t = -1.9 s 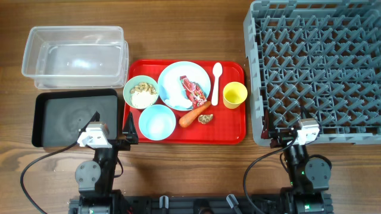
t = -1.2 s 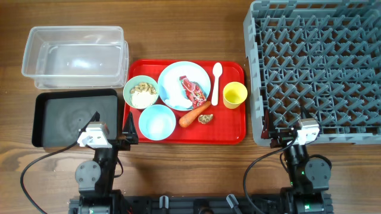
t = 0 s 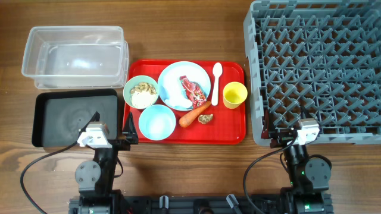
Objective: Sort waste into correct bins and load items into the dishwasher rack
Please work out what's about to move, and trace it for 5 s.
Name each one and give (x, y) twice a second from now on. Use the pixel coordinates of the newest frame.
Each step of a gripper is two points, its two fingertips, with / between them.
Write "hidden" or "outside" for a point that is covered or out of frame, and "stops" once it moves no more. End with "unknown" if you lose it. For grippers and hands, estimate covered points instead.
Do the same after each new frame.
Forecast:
crumpled white napkin: (177, 100) (177, 100) (177, 100) (177, 100) (177, 100) (177, 100) (177, 100) (177, 100) (178, 100) (181, 101) (170, 78)
robot's left gripper: (99, 113)/(129, 113) (99, 113)/(129, 113) (99, 113)/(129, 113) (100, 112)/(131, 113) (98, 109)/(129, 109) (115, 92)/(145, 91) (133, 77)/(161, 75) (168, 94)/(194, 92) (168, 97)/(190, 96) (177, 98)/(179, 98) (173, 87)/(173, 87)
robot's right gripper: (269, 110)/(302, 108) (269, 110)/(302, 108) (269, 110)/(302, 108) (268, 110)/(301, 108) (272, 106)/(306, 104) (270, 96)/(303, 96) (268, 96)/(300, 97) stops

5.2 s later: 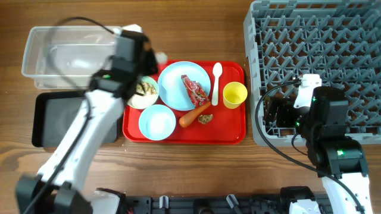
crumpled white napkin: (160, 58) hidden hidden (76, 68) (76, 68) (76, 68) (76, 68) hidden hidden (76, 68) (76, 68)
red snack wrapper: (195, 91) (195, 91) (195, 91) (195, 91) (191, 85) (184, 75) (179, 67) hidden hidden (99, 67) (99, 67)
robot's left gripper: (145, 56)/(145, 56) (82, 45)/(93, 39) (140, 58)/(155, 53) (178, 87)/(194, 84) (184, 91)/(198, 87) (193, 89)/(193, 89) (154, 52)/(154, 52) (82, 51)/(88, 46) (108, 64)/(120, 57) (151, 84)/(164, 83) (158, 89)/(159, 89)

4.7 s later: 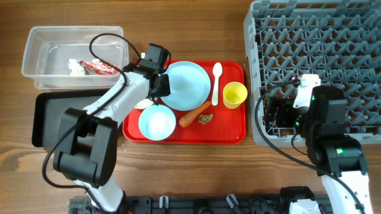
pale green bowl: (141, 92) (141, 92) (138, 92) (129, 100) (96, 105) (89, 103) (90, 101) (87, 101) (84, 101) (84, 100) (92, 100)
rice and food scraps: (143, 95) (143, 95) (140, 95) (130, 103) (95, 108) (84, 109) (85, 120) stops
robot's left gripper: (152, 90)/(163, 89) (158, 89)/(158, 89) (153, 88)/(153, 88) (142, 93)/(142, 93) (106, 89)/(106, 89) (89, 89)/(89, 89) (83, 91)/(83, 90) (76, 92)/(76, 92) (74, 91)/(74, 91) (75, 90)/(75, 90) (79, 92)/(79, 92)

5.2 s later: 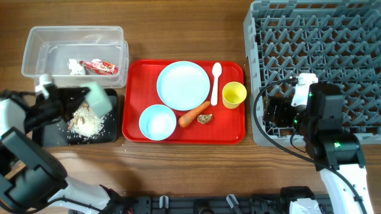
pale green bowl: (98, 99) (144, 85) (181, 83) (182, 87) (186, 88) stops
yellow cup: (235, 95) (235, 95) (235, 95) (235, 95) (235, 95) (235, 95) (232, 97) (222, 83) (217, 68) (226, 78) (226, 76)
robot's left gripper: (91, 89)/(91, 89) (151, 76)/(151, 76) (192, 83)/(192, 83) (183, 81)/(196, 84) (203, 67)/(218, 72) (215, 84)/(231, 90) (222, 94)/(222, 94) (209, 73)/(209, 73) (205, 71)/(205, 71) (214, 80)/(214, 80) (214, 80)/(214, 80)
robot's right gripper: (265, 97)/(297, 98) (266, 97)/(297, 98) (266, 97)/(297, 98) (265, 97)/(297, 98) (265, 98)/(297, 99) (271, 99)/(303, 104) (271, 99)/(303, 105) (270, 86)/(302, 89) (227, 96)/(243, 76) (224, 95)/(236, 71) (225, 94)/(233, 76)

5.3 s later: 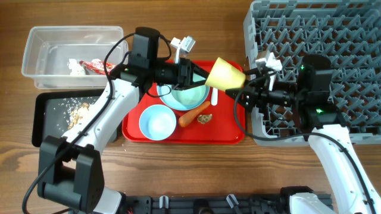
yellow cup: (226, 75) (272, 67) (322, 66) (350, 93) (342, 104) stops
robot's left gripper: (212, 80)/(214, 79) (166, 84)/(175, 79) (138, 79)/(149, 75) (136, 79)/(147, 75) (136, 81)/(147, 77) (134, 82)/(148, 76) (110, 96)/(129, 88) (94, 101)/(113, 90) stops
robot's right gripper: (227, 89)/(235, 75) (247, 84)/(264, 77) (326, 73)/(349, 81) (370, 91)/outside (369, 91)/outside (306, 61)/(322, 68) (205, 78)/(227, 69) (197, 81)/(216, 78) (205, 83)/(209, 83) (208, 84)/(211, 84) (210, 82)/(210, 82)

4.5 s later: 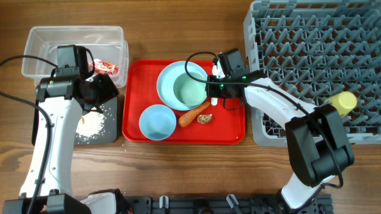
pale green bowl: (190, 89) (191, 87) (202, 56) hidden hidden hidden hidden hidden hidden (366, 54) (352, 52)
robot's right gripper: (208, 84)/(211, 84) (210, 82)/(210, 82) (228, 48)/(228, 48) (352, 33)/(352, 34) outside outside outside outside outside (377, 65)/outside (358, 59)/(371, 62)

